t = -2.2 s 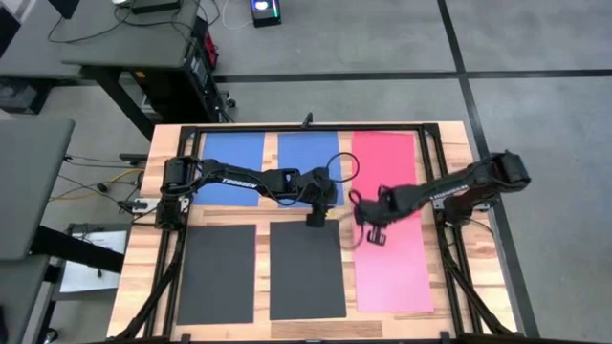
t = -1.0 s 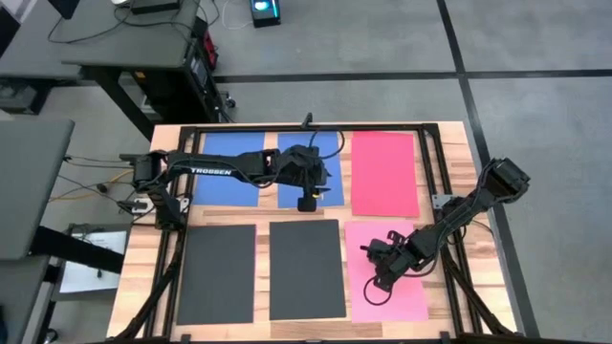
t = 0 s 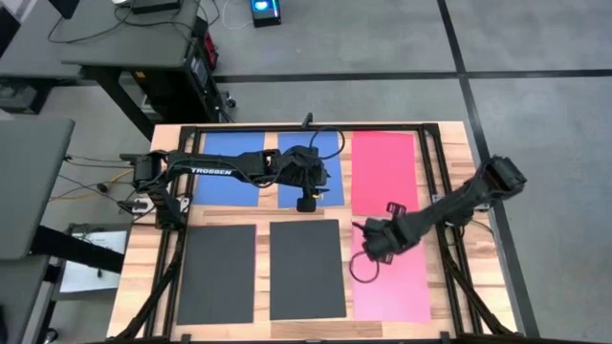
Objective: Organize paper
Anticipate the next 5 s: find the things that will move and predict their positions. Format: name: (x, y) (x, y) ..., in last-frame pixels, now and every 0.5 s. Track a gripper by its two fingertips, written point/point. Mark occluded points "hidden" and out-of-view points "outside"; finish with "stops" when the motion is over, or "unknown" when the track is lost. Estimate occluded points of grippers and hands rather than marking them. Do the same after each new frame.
robot's right gripper: (380, 230)/(380, 230) (371, 218)/(371, 218) (377, 221)/(377, 221) (377, 219)/(377, 219) (376, 214)/(376, 214) (376, 221)/(376, 221) (376, 225)/(376, 225) (372, 221)/(372, 221) (378, 216)/(378, 216) (377, 213)/(377, 213) (375, 208)/(375, 208)

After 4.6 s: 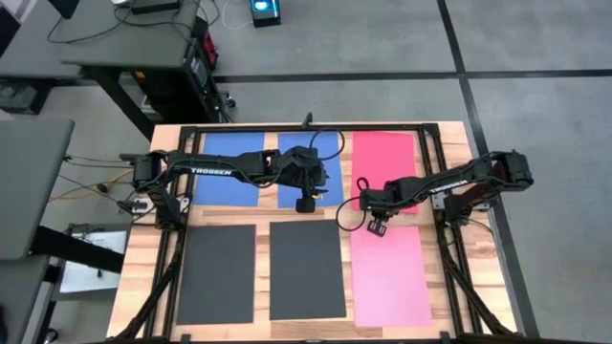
robot's right gripper: (376, 211)/(376, 211) (375, 208)/(375, 208) (375, 213)/(375, 213) (377, 195)/(377, 195) (392, 159)/(392, 159) (386, 164)/(386, 164) (385, 168)/(385, 168) (385, 171)/(385, 171) (385, 176)/(385, 176) (379, 171)/(379, 171) (379, 169)/(379, 169)

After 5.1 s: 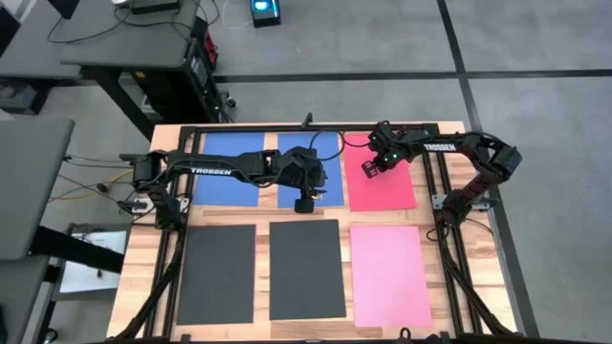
robot's left gripper: (328, 179)/(327, 190) (327, 179)/(327, 190) (327, 179)/(327, 190) (327, 179)/(326, 190) (322, 176)/(321, 188) (322, 169)/(322, 180) (294, 153)/(296, 164) stops
robot's right gripper: (379, 169)/(379, 169) (379, 169)/(379, 169) (378, 168)/(378, 168) (377, 167)/(377, 167) (376, 183)/(376, 183) (368, 212)/(368, 212) (367, 215)/(367, 215) (366, 212)/(366, 212) (366, 211)/(366, 211) (371, 215)/(371, 215) (399, 218)/(399, 218)

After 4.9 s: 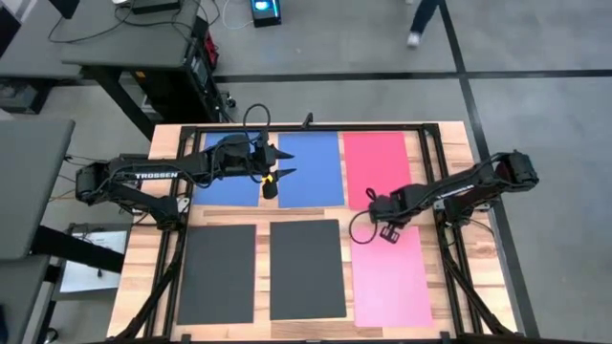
robot's left gripper: (294, 157)/(296, 168) (294, 157)/(296, 168) (294, 157)/(296, 168) (294, 157)/(296, 168) (295, 161)/(297, 172) (299, 152)/(301, 164) (297, 138)/(300, 151) (295, 146)/(295, 147) (296, 147)/(296, 147) (302, 162)/(302, 162) (302, 160)/(303, 169)
robot's right gripper: (397, 220)/(397, 220) (395, 209)/(395, 209) (395, 212)/(395, 212) (374, 196)/(374, 196) (369, 199)/(369, 199) (347, 222)/(347, 222) (328, 236)/(328, 236) (317, 246)/(317, 246) (317, 252)/(317, 252) stops

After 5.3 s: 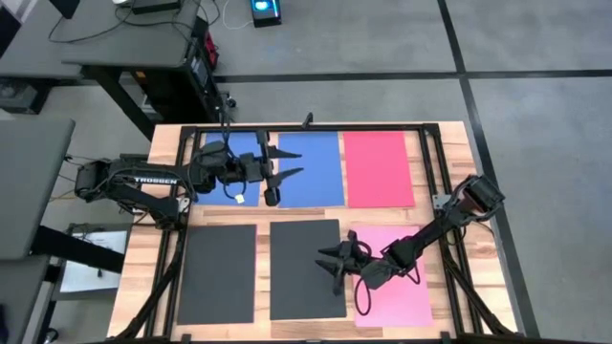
robot's left gripper: (301, 157)/(302, 167) (304, 158)/(305, 173) (301, 157)/(303, 171) (299, 166)/(301, 180) (298, 163)/(301, 182) (284, 164)/(286, 183) (249, 171)/(252, 186) (239, 192)/(242, 206) (243, 185)/(248, 198) stops
robot's right gripper: (315, 260)/(318, 251) (311, 258)/(318, 242) (307, 255)/(313, 239) (306, 255)/(311, 239) (306, 255)/(311, 238) (306, 257)/(311, 239) (306, 260)/(311, 242) (307, 259)/(311, 242) (307, 259)/(312, 242) (307, 259)/(312, 242) (305, 252)/(311, 236)

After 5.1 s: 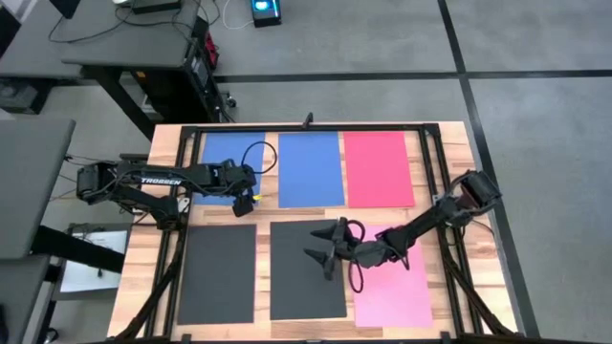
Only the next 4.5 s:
robot's left gripper: (244, 180)/(249, 194) (244, 180)/(249, 194) (241, 182)/(246, 196) (241, 183)/(247, 197) (242, 185)/(248, 199) (248, 187)/(252, 202) (247, 189)/(252, 203) stops

